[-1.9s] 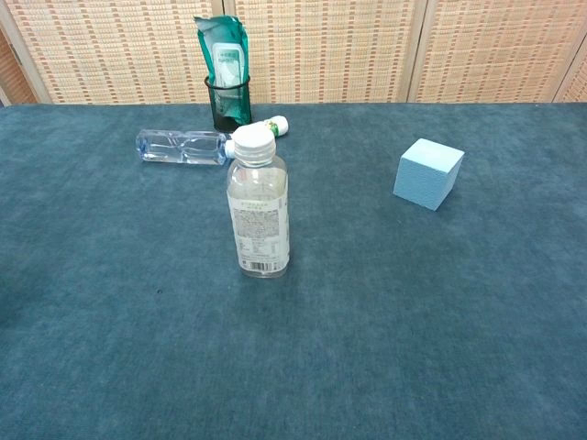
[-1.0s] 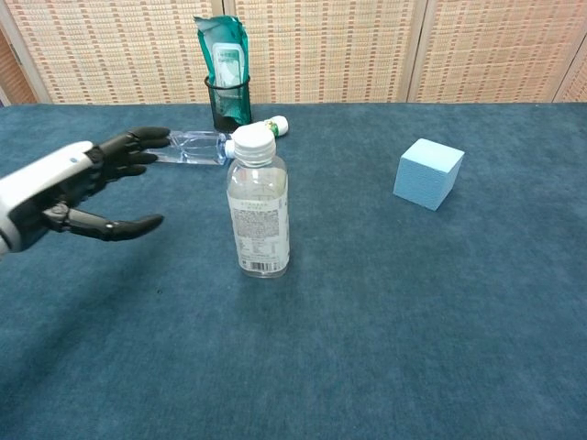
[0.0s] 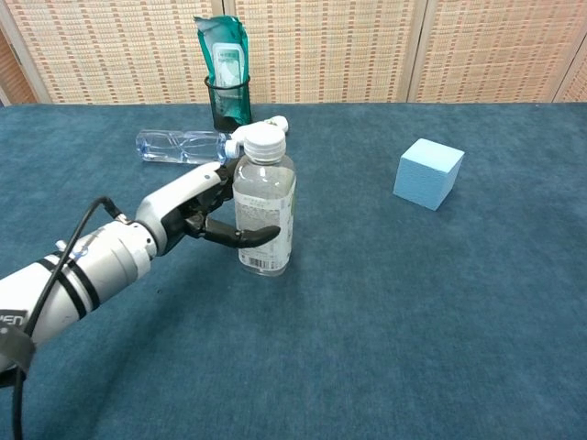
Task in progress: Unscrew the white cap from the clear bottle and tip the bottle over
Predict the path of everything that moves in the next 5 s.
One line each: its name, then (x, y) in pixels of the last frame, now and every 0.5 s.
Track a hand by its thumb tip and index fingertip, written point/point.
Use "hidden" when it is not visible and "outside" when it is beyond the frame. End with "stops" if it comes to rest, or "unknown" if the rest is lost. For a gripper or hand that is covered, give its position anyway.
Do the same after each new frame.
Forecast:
clear bottle with white label: (264, 210) (268, 211) (273, 212) (277, 212) (285, 215) (284, 210) (282, 208) (282, 209) stops
white bottle cap: (265, 140) (270, 140) (277, 142) (285, 143) (304, 148) (302, 143) (296, 141) (293, 143) stops
left robot hand: (279, 229)/(272, 167) (286, 226)/(280, 177) (293, 228)/(285, 184) (296, 230)/(290, 188) (305, 236)/(300, 193) (304, 230)/(299, 191) (303, 227)/(298, 192) (307, 227)/(301, 198) (310, 231)/(304, 203) (313, 236)/(306, 206) (313, 236)/(306, 206)
right robot hand: outside (521, 105)/(451, 49) (416, 137)/(363, 103) (361, 159)/(317, 127) (329, 168)/(290, 136) (339, 156)/(299, 123) (355, 164)/(314, 130) (346, 170)/(305, 133) (331, 173)/(289, 135) (314, 178)/(269, 140) (333, 171)/(289, 136)

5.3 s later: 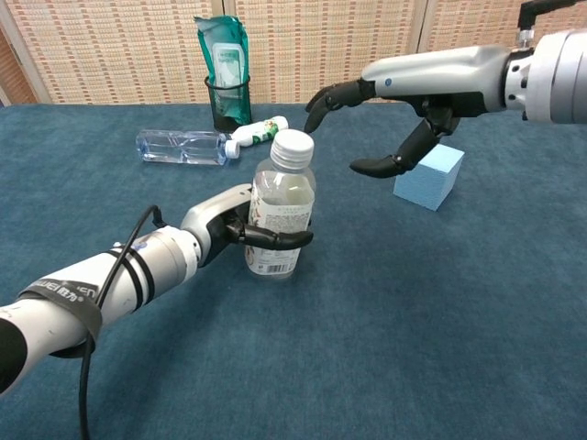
clear bottle with white label: (281, 213) (286, 212) (283, 207) (284, 207) (285, 206) (285, 205) (258, 204) (244, 222) (250, 246) (258, 258) (218, 246)
white bottle cap: (293, 147) (304, 147) (299, 140) (301, 139) (334, 206) (389, 319) (410, 340) stops
left robot hand: (313, 236)/(305, 206) (316, 237)/(310, 207) (314, 236)/(307, 205) (314, 236)/(307, 205) (314, 236)/(308, 205) (314, 236)/(308, 205) (266, 235)/(267, 186) (232, 254)/(249, 182) (235, 276)/(267, 195) (237, 284)/(278, 208) (195, 270)/(245, 196)
right robot hand: (350, 165)/(306, 132) (328, 169)/(283, 133) (335, 165)/(280, 122) (358, 159)/(313, 116) (345, 164)/(301, 120) (338, 155)/(293, 110) (382, 142)/(334, 90) (426, 148)/(373, 89) (480, 162)/(421, 99) (523, 157)/(458, 90) (538, 154)/(470, 85)

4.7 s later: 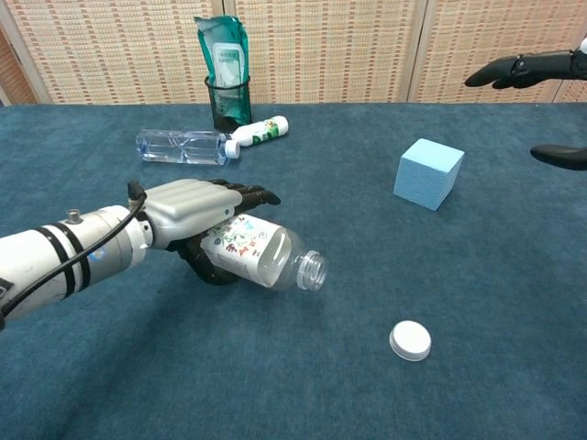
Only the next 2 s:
clear bottle with white label: (259, 251) (191, 242) (182, 257) (176, 267) (176, 267)
left robot hand: (237, 278)/(280, 202) (168, 265)/(222, 192) (194, 253)/(218, 198) (146, 217)/(157, 145) (50, 171)/(69, 62)
right robot hand: (531, 151)/(466, 83) (542, 156)/(473, 85) (548, 160)/(479, 89) (551, 163)/(482, 92) outside

